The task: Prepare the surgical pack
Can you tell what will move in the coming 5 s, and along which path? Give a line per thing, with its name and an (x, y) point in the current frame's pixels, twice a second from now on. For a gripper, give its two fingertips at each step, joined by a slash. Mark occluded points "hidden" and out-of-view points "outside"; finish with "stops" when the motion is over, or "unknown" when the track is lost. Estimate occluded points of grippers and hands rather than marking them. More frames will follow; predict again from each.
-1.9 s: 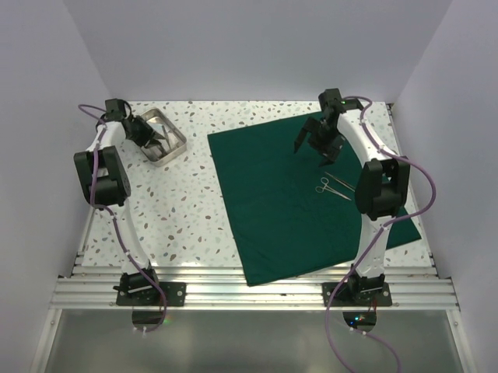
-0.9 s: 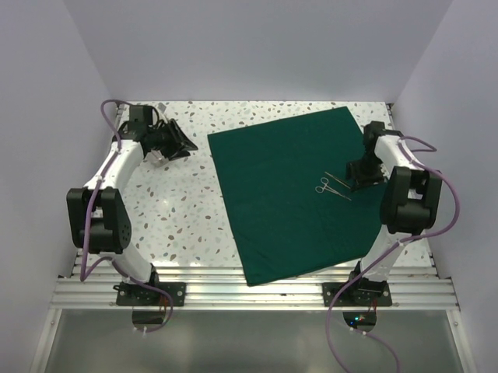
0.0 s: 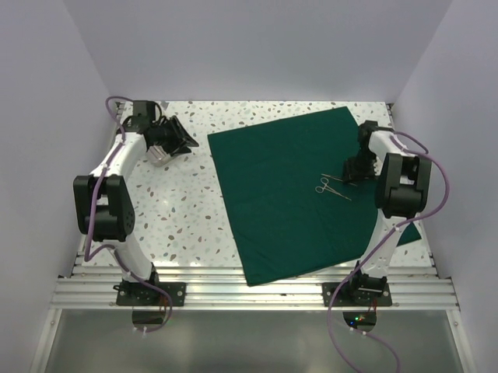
steel tweezers: (338, 180) (329, 175) (283, 151) (256, 143) (234, 145) (197, 145) (160, 145) (156, 146) (156, 148) (156, 148) hidden
robot's left gripper: (191, 150)/(198, 144) (193, 151)/(201, 144) (217, 158)/(223, 150) (240, 158)/(244, 152) (249, 154)/(250, 151) (246, 149)/(246, 149) (172, 134)/(172, 134) (160, 148)/(162, 146) (156, 151)/(161, 145) (169, 149)/(175, 144) (176, 151)/(182, 146)
robot's right gripper: (344, 179)/(345, 184) (343, 180)/(343, 180) (287, 137)/(287, 137) (250, 137)/(250, 137) (244, 137)/(244, 137) (242, 131)/(250, 136) (291, 142)/(306, 152) (294, 147)/(308, 156) (315, 170)/(322, 180) (331, 180)/(335, 189) (344, 195)/(346, 202)

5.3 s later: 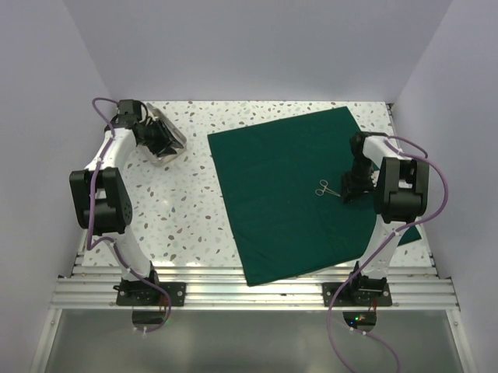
ring-handled steel forceps: (331, 191) (331, 192) (330, 193) (328, 194) (318, 186) (302, 180) (278, 177) (273, 174) (234, 155) (160, 139) (156, 146)
robot's left gripper: (176, 151)/(182, 146) (177, 152)/(183, 147) (178, 152)/(183, 147) (179, 151)/(185, 146) (192, 153)/(199, 147) (236, 152)/(242, 148) (261, 164)/(268, 161) (276, 173)/(277, 173) (236, 152)/(236, 152) (158, 126)/(158, 126) (156, 135)/(157, 134)
robot's right gripper: (344, 196)/(345, 202) (344, 196)/(345, 200) (345, 198)/(345, 199) (343, 196)/(343, 196) (339, 186)/(339, 186) (309, 167)/(309, 167) (285, 164)/(286, 164) (281, 160)/(281, 160) (294, 134)/(310, 144) (297, 153)/(313, 162) (296, 156)/(312, 165)

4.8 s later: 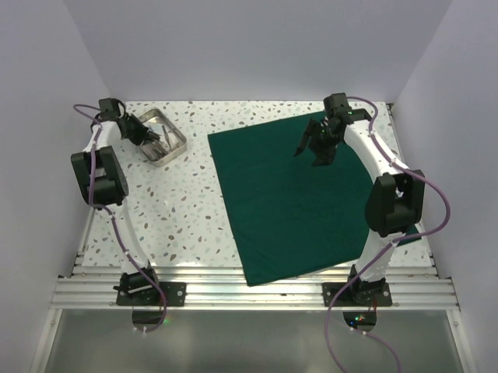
steel tweezers: (156, 148) (156, 148) (156, 148) (156, 148) (156, 150) (158, 153) (162, 155) (203, 147) (271, 183) (276, 191) (279, 196)
ring-handled steel forceps: (156, 145) (156, 147) (156, 147) (156, 147) (157, 149) (158, 152) (163, 155) (205, 147) (271, 185) (276, 192) (279, 197)
steel tray with supplies: (156, 137) (156, 137) (156, 137) (156, 137) (158, 139) (161, 142) (167, 143) (213, 132) (286, 175) (290, 183) (293, 189)
robot's left gripper: (158, 138)/(159, 137) (154, 139)/(158, 134) (149, 146)/(154, 141) (147, 164)/(157, 156) (142, 156)/(151, 149) (148, 155)/(149, 155) (152, 161)/(152, 160) (197, 149)/(198, 148) (265, 183)/(266, 183) (268, 192)/(274, 193) (255, 154)/(259, 154)
robot's right gripper: (296, 156)/(312, 164) (294, 159)/(311, 167) (282, 184)/(282, 184) (255, 214)/(255, 214) (269, 208)/(269, 208) (287, 201)/(287, 201) (289, 196)/(289, 196) (303, 189)/(303, 189) (345, 197)/(345, 197) (340, 203)/(340, 203) (338, 205)/(338, 205)

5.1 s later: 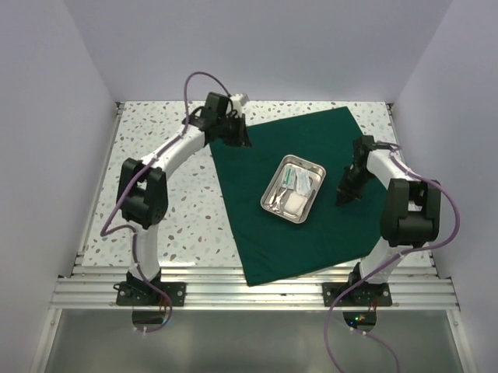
steel tweezers: (279, 196) (279, 196) (264, 203) (246, 207) (243, 206) (230, 201) (197, 179) (200, 177) (212, 175) (224, 173) (240, 175)
ring-handled steel forceps: (279, 197) (279, 197) (264, 204) (246, 208) (243, 208) (230, 202) (196, 179) (198, 176) (210, 174) (222, 172) (238, 173)
steel tray with supplies: (293, 189) (293, 189) (276, 193) (257, 194) (254, 194) (242, 192) (214, 176) (216, 173) (226, 174) (236, 175) (252, 177)
green surgical drape: (305, 194) (305, 194) (284, 196) (264, 196) stops
robot's left gripper: (252, 146)/(252, 146) (240, 152)/(241, 152) (214, 167)/(214, 167) (177, 182)/(177, 181) (182, 179)/(184, 178) (180, 187)/(182, 186) (171, 192)/(172, 192) (170, 191)/(170, 191) (178, 180)/(179, 180) (197, 172)/(197, 172) (222, 169)/(222, 169)
robot's right gripper: (337, 204)/(337, 204) (333, 200)/(334, 201) (310, 194)/(323, 198) (285, 188)/(298, 191) (299, 215)/(300, 215) (265, 221)/(265, 221) (226, 191)/(226, 191) (251, 148)/(258, 148) (246, 156)/(255, 156) (265, 169)/(274, 169) (289, 175)/(298, 175)

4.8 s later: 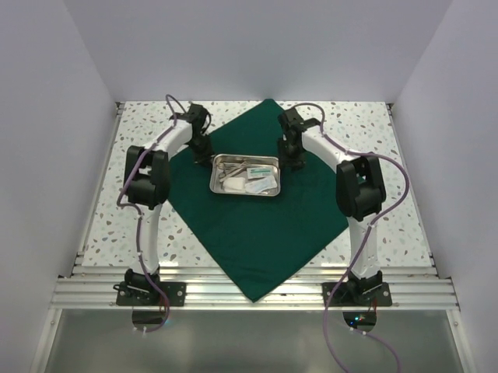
steel tweezers: (233, 173) (248, 178) (251, 182) (248, 182) (245, 183) (247, 183) (248, 183) (248, 183) hidden hidden (248, 183)
ring-handled steel forceps: (232, 171) (246, 176) (249, 180) (246, 180) (243, 180) (245, 180) (247, 180) (247, 180) hidden hidden (247, 180)
steel tray with supplies: (245, 175) (260, 181) (263, 185) stops
robot's left gripper: (214, 169)/(214, 169) (229, 175)/(229, 175) (224, 181)/(228, 180) (199, 174)/(204, 172) (215, 186)/(219, 184) (220, 182)/(225, 180) (217, 181)/(222, 179) (189, 161)/(200, 159) (180, 189)/(190, 185) (162, 189)/(170, 185) (152, 194)/(159, 188)
robot's right gripper: (281, 172)/(290, 172) (297, 180)/(306, 180) (299, 183)/(309, 183) (293, 181)/(303, 181) (297, 188)/(306, 188) (302, 184)/(312, 185) (305, 182)/(318, 183) (283, 185)/(301, 178) (257, 265)/(267, 249) (240, 299)/(250, 281) (237, 301)/(248, 286)

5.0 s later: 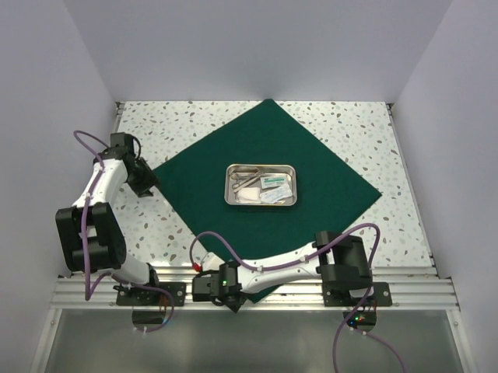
green surgical drape: (263, 196) (263, 195) (263, 193) (265, 183) (266, 173) (266, 170) stops
robot's right gripper: (239, 299)/(249, 285) (250, 293)/(256, 286) (254, 264)/(254, 264) (255, 197)/(255, 197) (259, 164)/(259, 164) (259, 151)/(259, 151) (266, 141)/(266, 141) (262, 142)/(262, 142) (263, 147)/(264, 147) (263, 152)/(266, 151) (255, 154)/(268, 149)

